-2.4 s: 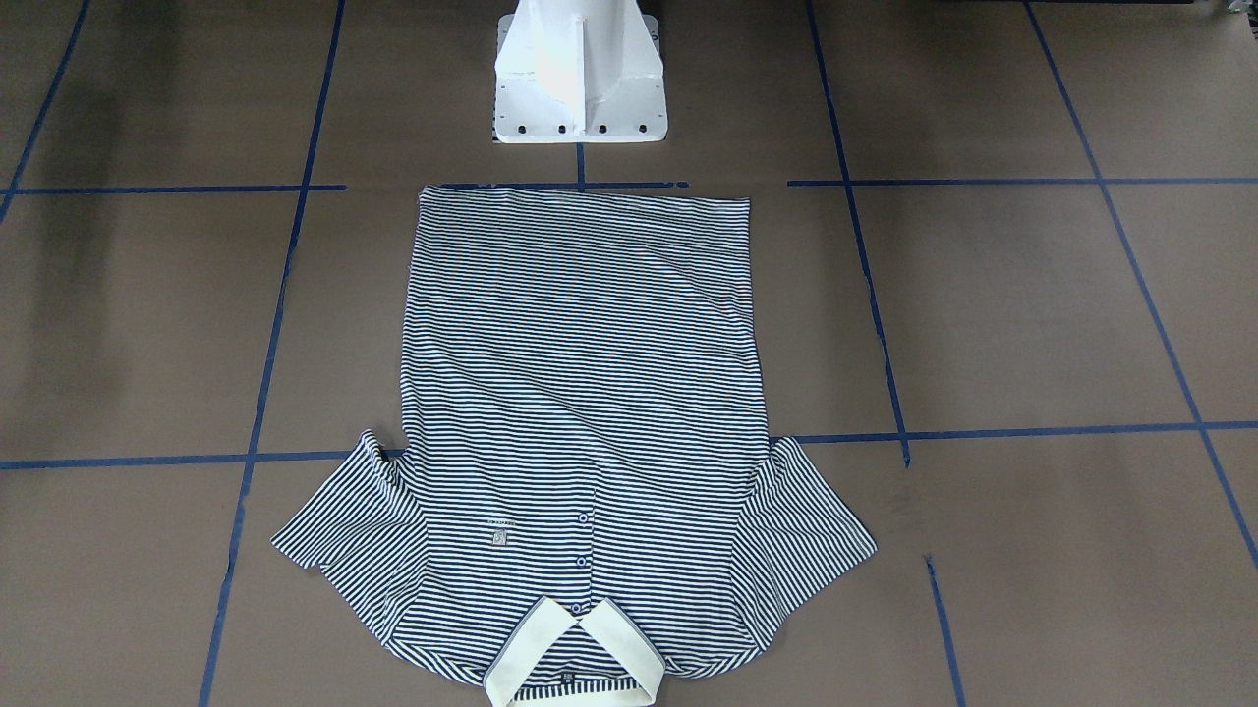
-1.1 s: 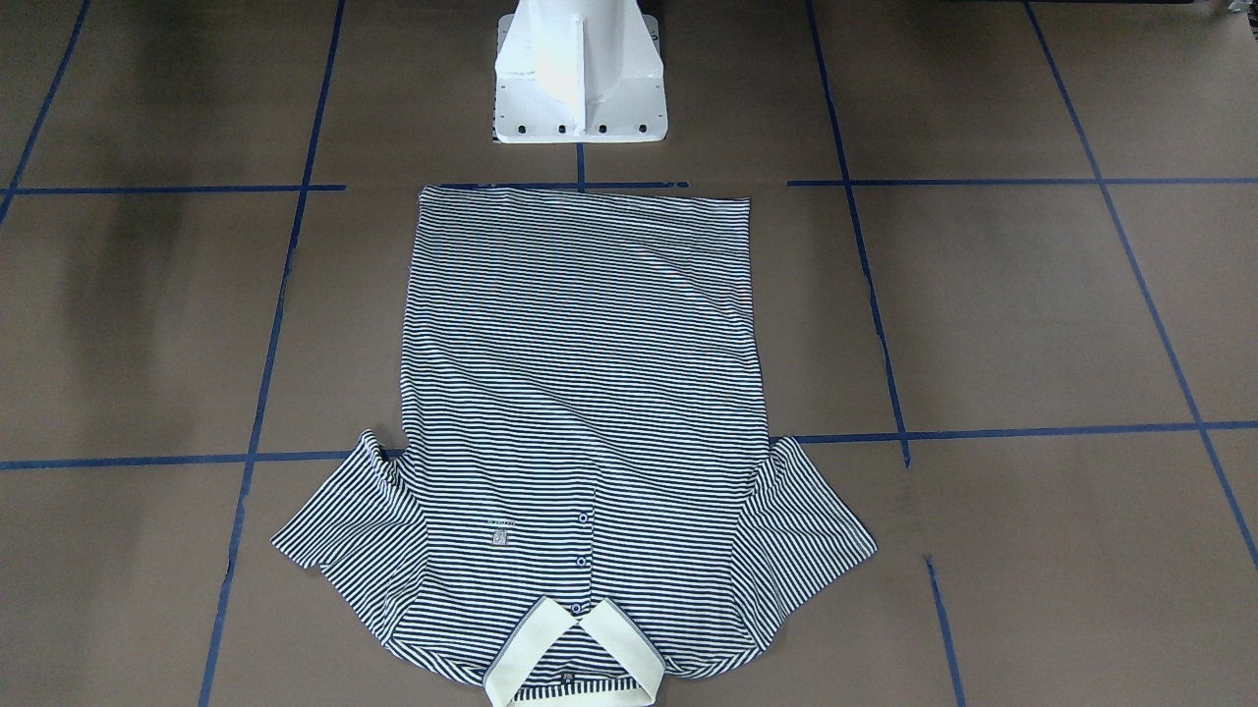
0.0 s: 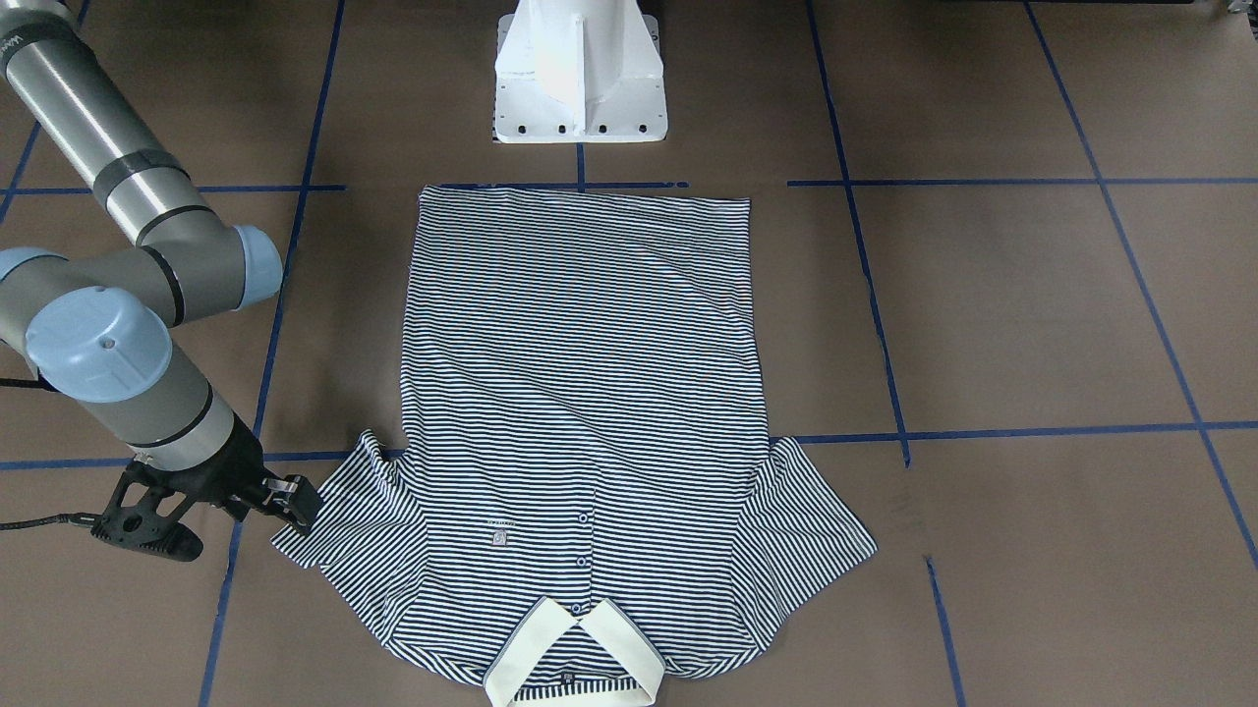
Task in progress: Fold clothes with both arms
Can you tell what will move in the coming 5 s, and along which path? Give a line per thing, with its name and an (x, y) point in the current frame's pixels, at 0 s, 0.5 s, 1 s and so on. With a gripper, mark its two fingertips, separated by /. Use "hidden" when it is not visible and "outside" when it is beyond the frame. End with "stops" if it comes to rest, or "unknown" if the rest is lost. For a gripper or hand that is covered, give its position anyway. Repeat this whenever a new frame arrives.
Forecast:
robot's left gripper: outside outside outside outside outside outside outside outside/(1251, 230) (1187, 292)/(1123, 256) (1047, 390)/(975, 371) (953, 470)/(882, 460)
robot's right gripper: (309, 525)/(248, 512) (299, 556)/(246, 543) (307, 550)/(260, 538) (297, 544)/(272, 538) (316, 535)/(315, 535) (449, 495)/(448, 495) (488, 515)/(488, 515) (498, 538)/(494, 537) (510, 527)/(460, 515) (412, 437)/(346, 427) (342, 368)/(281, 362)

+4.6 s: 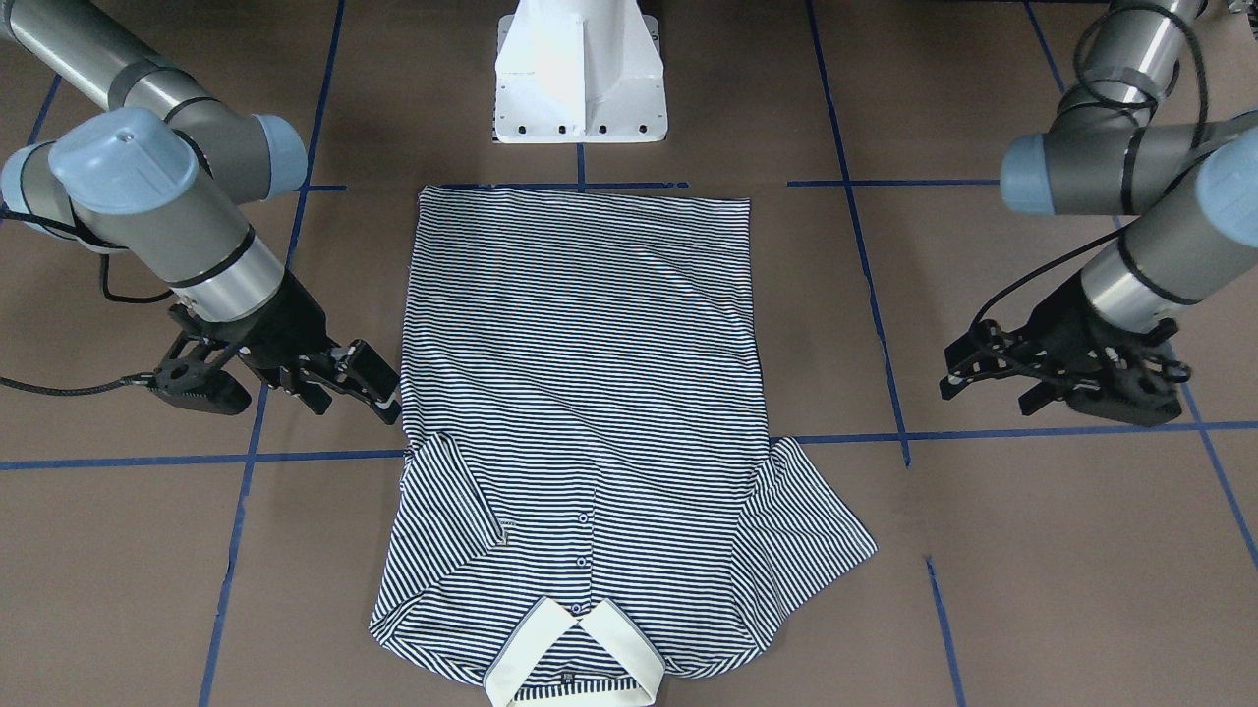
robot's left gripper: (1021, 410)/(948, 394) (939, 479)/(871, 471) (914, 533)/(849, 531) (896, 553)/(841, 554) (882, 552)/(841, 553) (875, 550)/(841, 551) (876, 549)/(844, 550) (871, 549)/(847, 550) (831, 546)/(829, 546) (742, 524)/(740, 524) (711, 538)/(710, 538)
robot's right gripper: (396, 419)/(332, 411) (334, 365)/(274, 358) (313, 360)/(254, 353) (308, 365)/(248, 357) stops

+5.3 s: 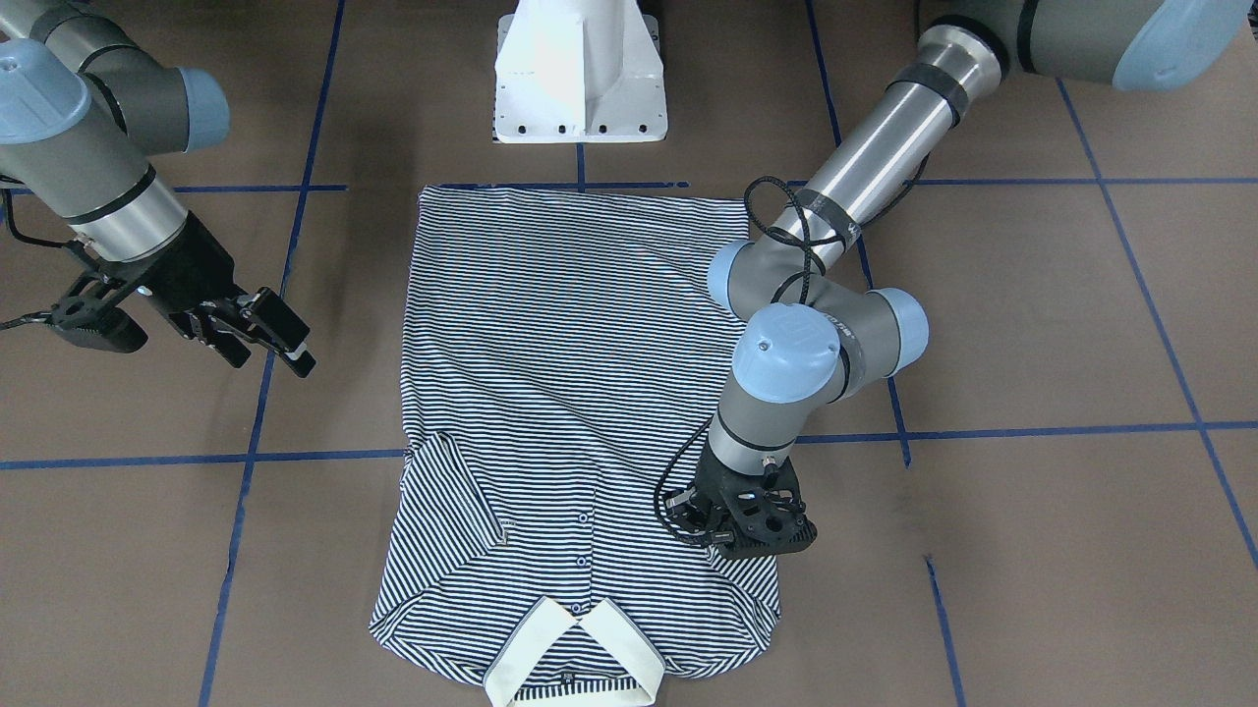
robot's left gripper: (704, 545)/(702, 545) (692, 553)/(690, 553) (696, 536)/(669, 537) (724, 458)/(676, 455) (745, 380)/(703, 375) (742, 373)/(704, 370) (741, 372)/(702, 370) (738, 369)/(697, 366) (739, 348)/(692, 344) (746, 240)/(703, 237) (757, 204)/(716, 207)
robot's right gripper: (308, 371)/(248, 363) (311, 371)/(251, 363) (348, 363)/(287, 357) (435, 274)/(379, 271) (480, 211)/(429, 201) (469, 200)/(425, 187) (455, 202)/(417, 189) (437, 197)/(432, 195) (442, 183)/(441, 183) stops

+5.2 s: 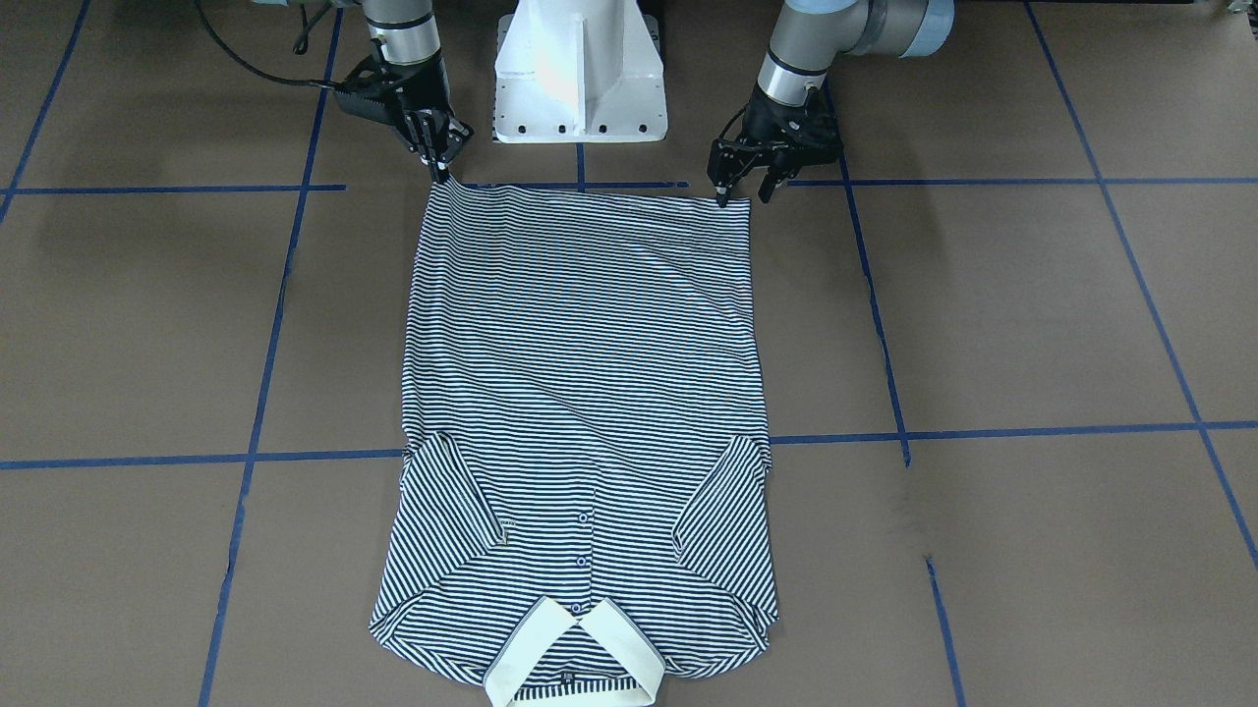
striped polo shirt: (580, 446) (580, 446) (577, 426) (575, 414) (580, 443) (584, 466) (583, 477) (582, 487) stops
robot's left gripper: (760, 205)/(720, 209) (753, 210)/(730, 213) (720, 176)/(719, 176) (698, 126)/(697, 126) (704, 209)/(703, 209) (756, 377)/(755, 378) (789, 456)/(788, 457) (800, 513)/(799, 513) (793, 529)/(792, 529) (795, 526)/(778, 530) (802, 511)/(776, 515)
robot's right gripper: (443, 181)/(442, 181) (442, 181)/(441, 181) (433, 169)/(432, 169) (410, 136)/(409, 136) (433, 206)/(432, 206) (422, 359)/(421, 358) (383, 480)/(382, 479) (379, 552)/(378, 552) (386, 566)/(385, 565) (401, 565)/(383, 556) (386, 463)/(357, 451)

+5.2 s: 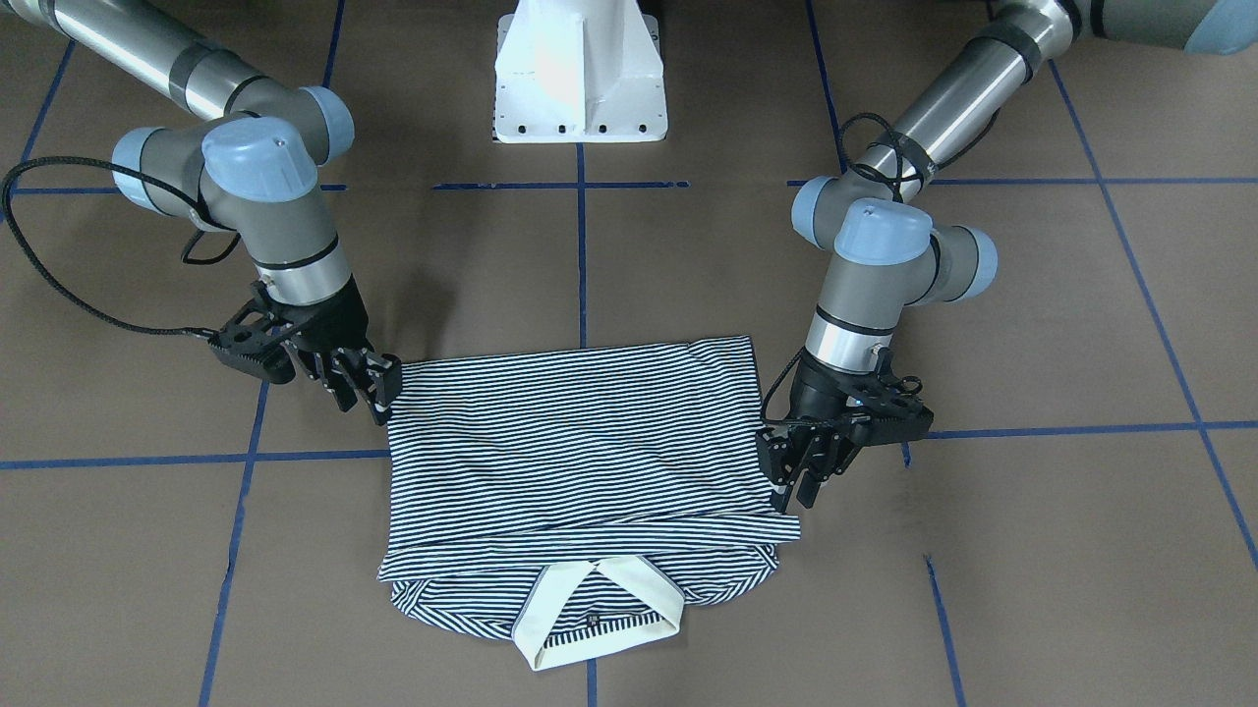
striped polo shirt: (582, 493) (582, 493) (581, 492) (580, 491) (578, 489) (540, 425) (494, 347) (462, 293) stops
robot's left gripper: (801, 509)/(776, 513) (800, 508)/(775, 512) (803, 508)/(778, 511) (807, 507)/(782, 511) (807, 507)/(782, 511) (801, 505)/(775, 508) (769, 475)/(744, 476) (721, 376)/(698, 377) (678, 277)/(649, 283) (669, 260)/(641, 268) (670, 270)/(643, 277)
robot's right gripper: (385, 424)/(353, 412) (403, 387)/(369, 373) (411, 384)/(376, 370) (410, 383)/(386, 373) (392, 367)/(392, 367) (346, 246)/(346, 245) (379, 126)/(378, 126) (408, 104)/(380, 98) (393, 150)/(346, 138) (376, 223)/(330, 207) (382, 232)/(336, 216)

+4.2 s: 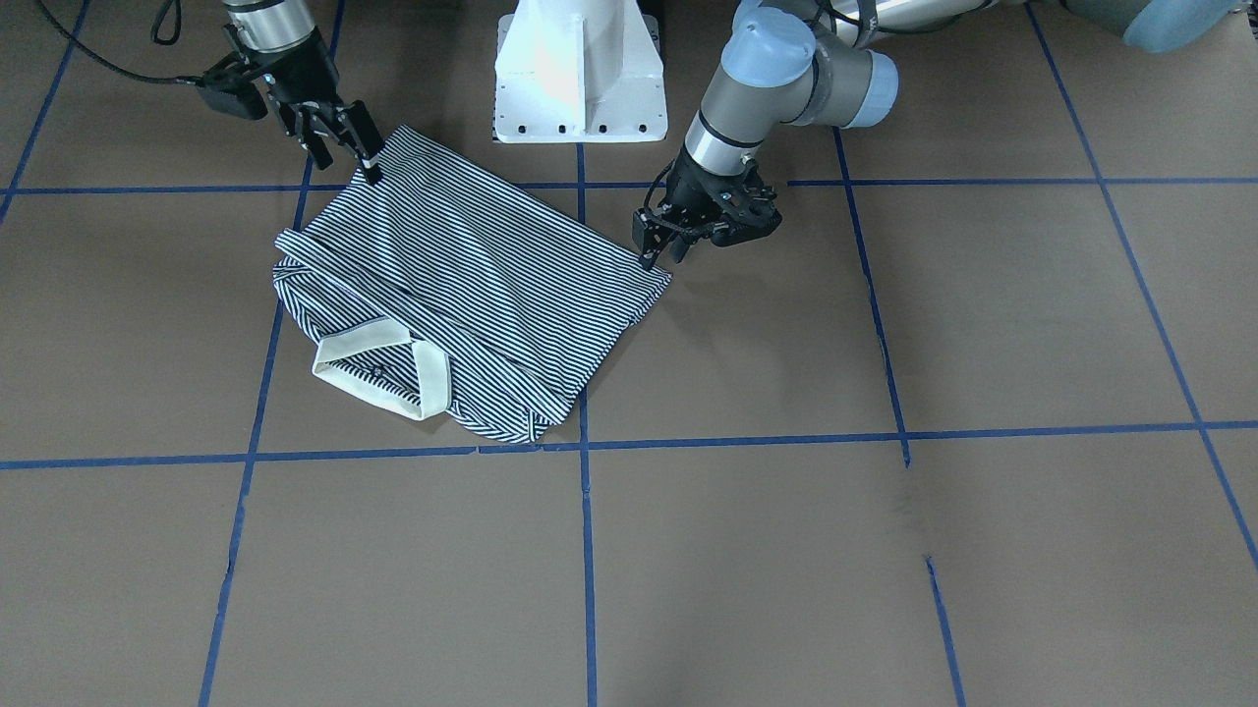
striped polo shirt: (462, 293) (462, 293) (467, 294) (482, 299) (498, 305) (527, 323) (589, 375) (599, 388) (610, 401) (619, 412) (619, 412)
robot's left gripper: (672, 263)/(643, 270) (671, 264)/(643, 272) (669, 272)/(644, 280) (669, 277)/(653, 282) (673, 286)/(672, 286) (736, 363)/(736, 363) (752, 526)/(752, 527) (760, 573)/(752, 576) (806, 496)/(785, 500) (816, 482)/(796, 486) (816, 481)/(795, 485)
robot's right gripper: (377, 183)/(330, 168) (380, 229)/(334, 213) (383, 233)/(336, 217) (383, 234)/(337, 218) (385, 234)/(338, 218) (401, 233)/(355, 218) (411, 236)/(366, 222) (438, 235)/(390, 224) (526, 253)/(468, 244) (578, 260)/(515, 251) (583, 252)/(520, 247)

